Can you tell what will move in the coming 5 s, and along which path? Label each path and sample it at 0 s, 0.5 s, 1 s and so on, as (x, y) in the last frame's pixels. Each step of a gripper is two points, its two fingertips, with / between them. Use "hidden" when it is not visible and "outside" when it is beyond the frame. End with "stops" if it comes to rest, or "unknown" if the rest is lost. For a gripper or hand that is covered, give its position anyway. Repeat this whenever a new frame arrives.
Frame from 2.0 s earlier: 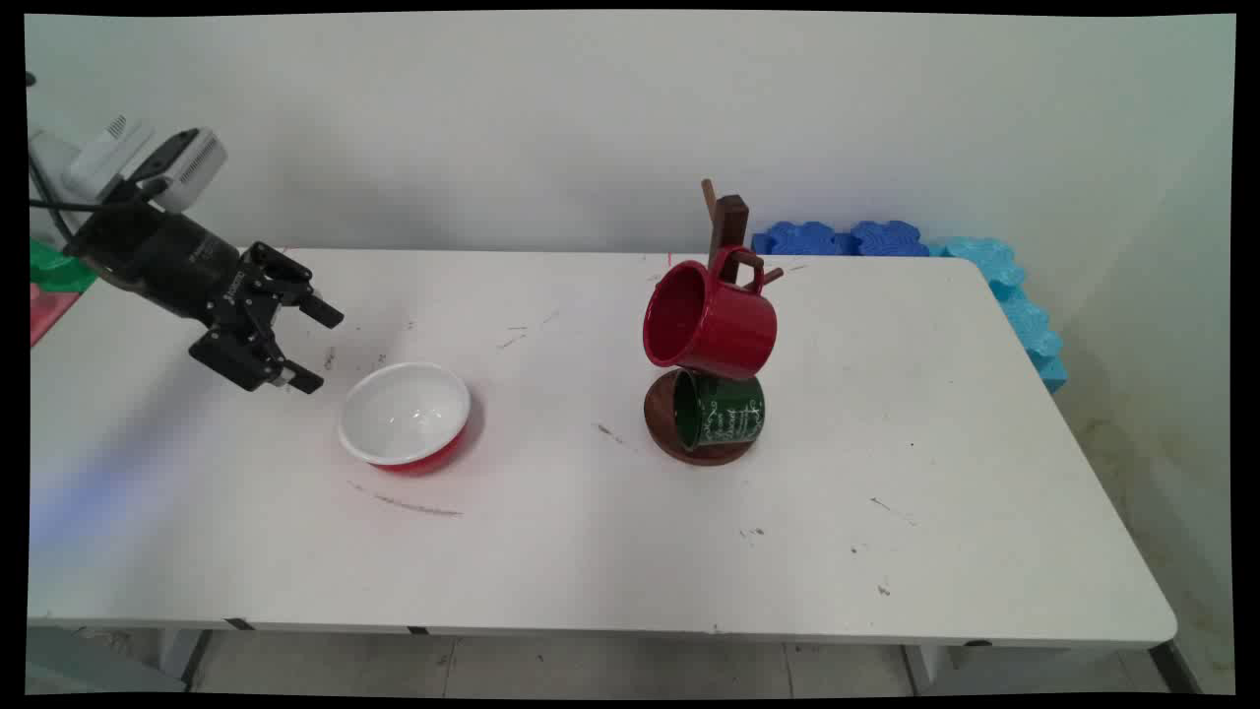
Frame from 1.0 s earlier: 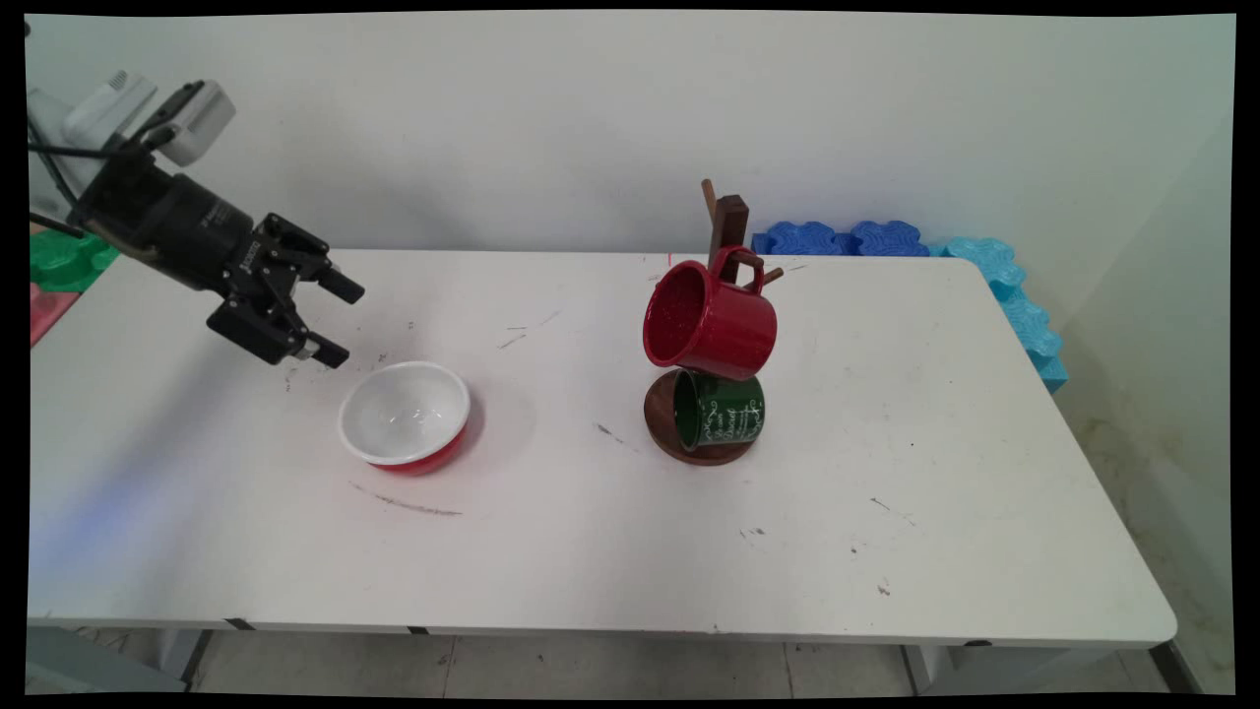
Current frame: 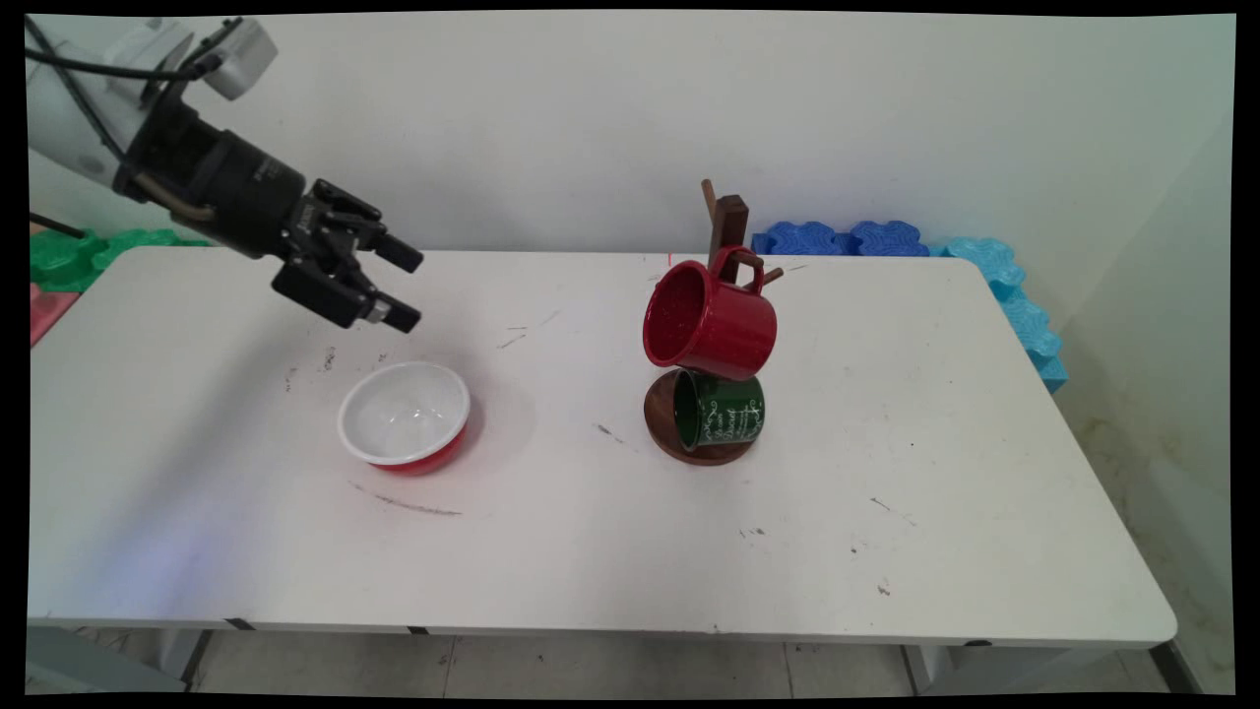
robot gripper: (415, 321)/(419, 262) (473, 320)/(467, 263) (526, 326)/(513, 271) (578, 333)/(557, 280) (626, 342)/(598, 291) (669, 352)/(636, 303) (702, 355)/(667, 313) (725, 353)/(686, 317) (744, 348)/(704, 317) (758, 347)/(714, 318) (753, 342)/(728, 325)

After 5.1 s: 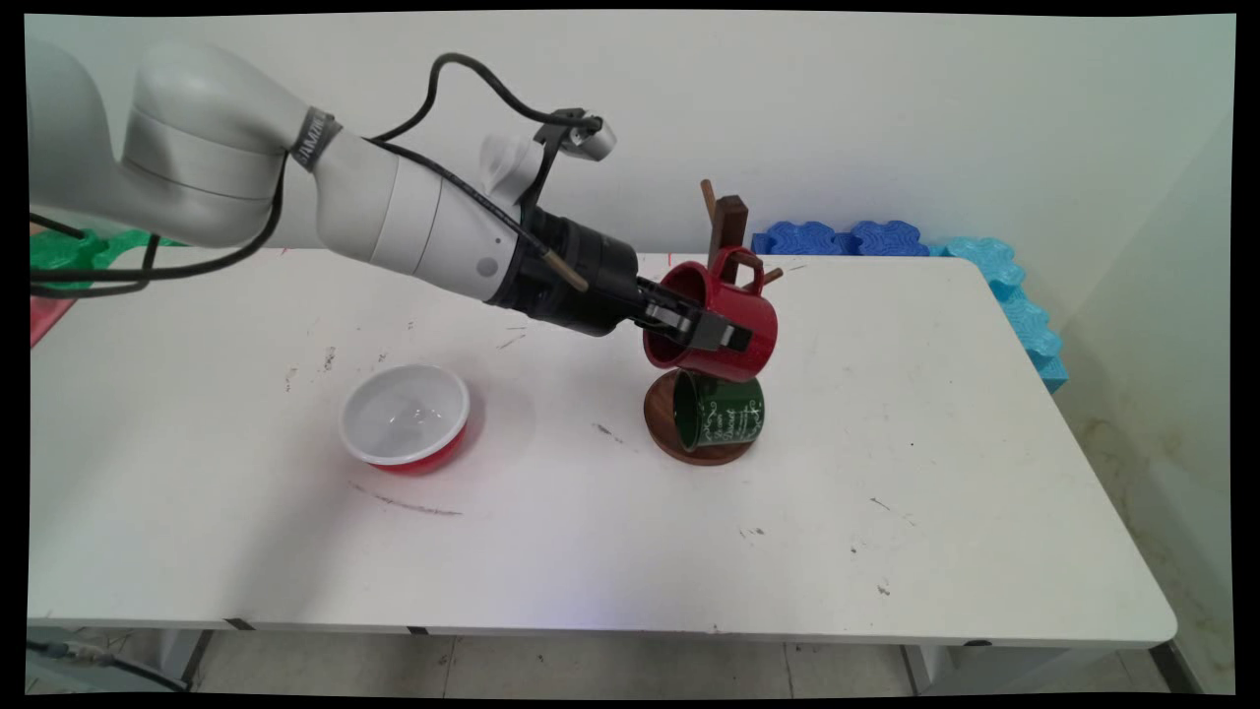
red mug: (711, 317) (714, 315) (718, 312) (726, 315) (733, 318) (740, 321) (712, 325) (664, 331) (609, 339) (561, 345) (532, 341)
robot gripper: (750, 341)/(732, 327) (745, 335)/(736, 329) (747, 333)/(739, 327) (755, 337)/(746, 331) (762, 340)/(753, 334) (769, 344)/(759, 337) (738, 352)/(727, 342) (677, 361)/(671, 350) (609, 372)/(609, 360) (555, 380)/(558, 368) (524, 376)/(528, 365)

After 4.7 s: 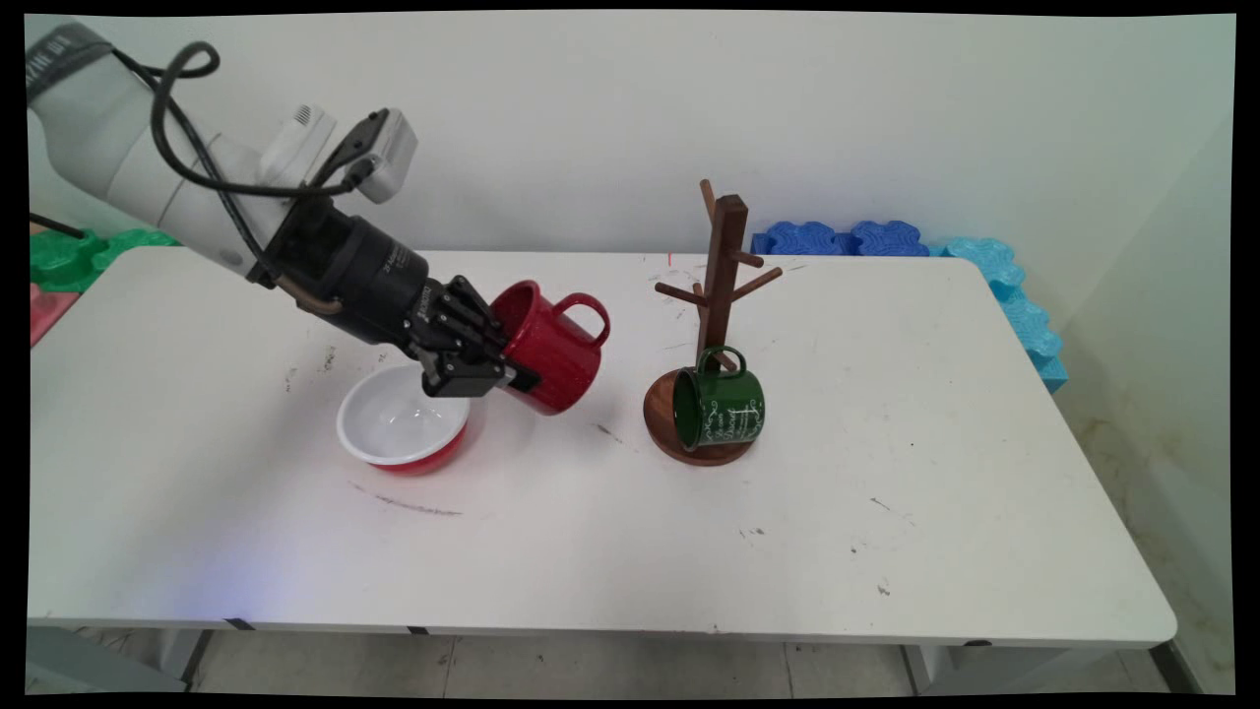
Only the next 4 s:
red mug: (543, 347) (523, 337) (516, 333) (514, 331) (513, 328) (511, 327) (509, 328) (505, 330) (503, 337)
robot gripper: (535, 382)/(539, 370) (515, 372)/(519, 360) (508, 366)/(512, 354) (506, 363)/(510, 352) (503, 360)/(507, 350) (501, 358)/(505, 349) (499, 357)/(503, 350) (494, 360)/(499, 352) (481, 373)/(499, 340)

